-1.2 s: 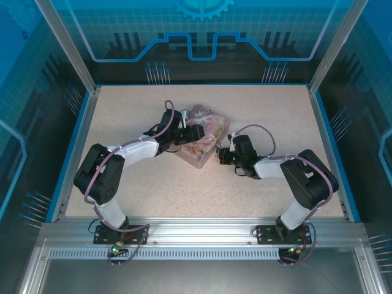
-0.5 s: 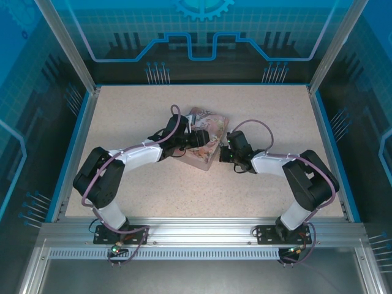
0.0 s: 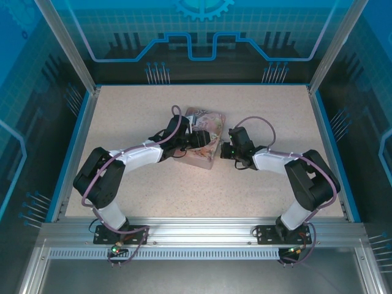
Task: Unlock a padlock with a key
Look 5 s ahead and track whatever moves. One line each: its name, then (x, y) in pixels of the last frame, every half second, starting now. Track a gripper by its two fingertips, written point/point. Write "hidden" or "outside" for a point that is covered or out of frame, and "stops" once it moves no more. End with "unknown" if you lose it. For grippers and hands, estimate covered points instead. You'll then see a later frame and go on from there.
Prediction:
pink illustrated tin box: (200, 137) (198, 137) (193, 136) (178, 132) stops
small blue padlock: (222, 143) (225, 137) (228, 135) (230, 150) (223, 166) stops
small metal key: hidden hidden hidden (231, 157) (224, 173) (225, 173) stops
robot's left gripper: (200, 138)/(210, 137) (200, 138)/(210, 137) (194, 139)/(204, 137) (175, 130)/(185, 127) (160, 118)/(175, 116) (132, 120)/(151, 115) (104, 140)/(123, 129) (110, 147)/(130, 141) (124, 135)/(144, 134) (131, 133)/(151, 134) (130, 133)/(150, 134)
robot's right gripper: (226, 147)/(227, 147) (226, 139)/(226, 139) (234, 135)/(234, 135) (234, 157)/(234, 157) (227, 167)/(227, 167) (229, 162)/(237, 165) (260, 133)/(281, 138) (263, 139)/(283, 142) (258, 138)/(278, 138) stops

